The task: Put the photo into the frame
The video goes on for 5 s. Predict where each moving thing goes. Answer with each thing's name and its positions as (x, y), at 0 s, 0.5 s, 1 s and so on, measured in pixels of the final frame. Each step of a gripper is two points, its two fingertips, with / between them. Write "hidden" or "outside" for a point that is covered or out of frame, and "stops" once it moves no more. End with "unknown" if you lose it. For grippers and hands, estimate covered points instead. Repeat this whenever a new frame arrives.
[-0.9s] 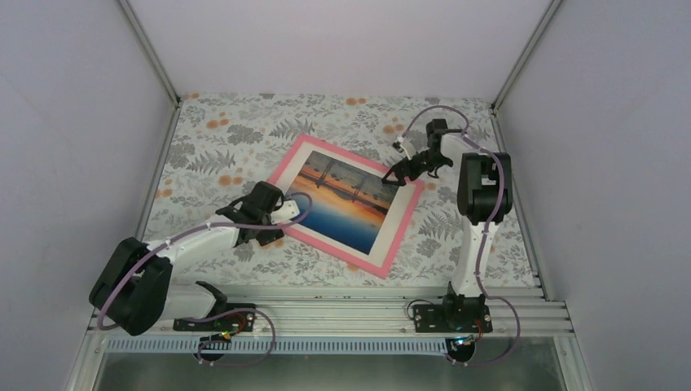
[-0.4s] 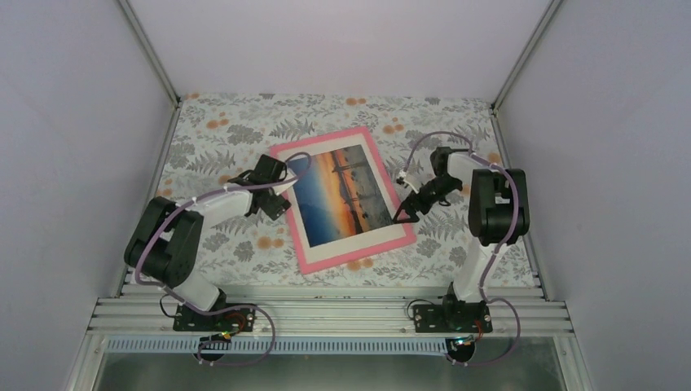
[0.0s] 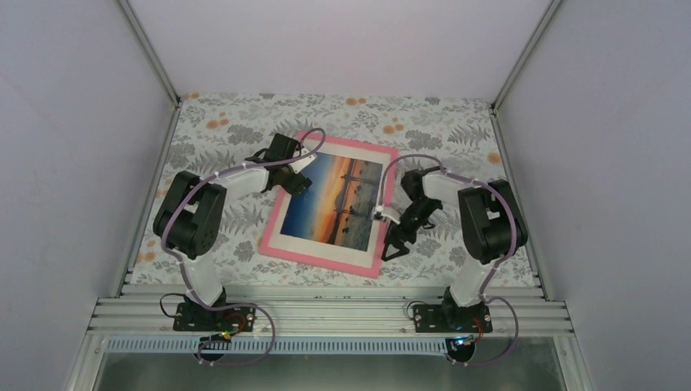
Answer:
robot's left gripper: (285, 163)/(305, 185) (279, 152)/(300, 176) (269, 221)/(273, 255) (264, 227)/(265, 261) (252, 211)/(260, 242) (243, 186)/(259, 213) (239, 170)/(260, 193) (239, 164)/(261, 186) (248, 165)/(270, 187) (239, 140)/(265, 161) (188, 121)/(224, 136)
robot's right gripper: (384, 260)/(387, 244) (375, 246)/(377, 229) (365, 159)/(378, 146) (360, 158)/(376, 150) (379, 177)/(394, 169) (396, 207)/(412, 197) (398, 226)/(412, 218) (396, 232)/(409, 225) (391, 232)/(403, 226) (409, 197)/(424, 191) (448, 168)/(472, 158)

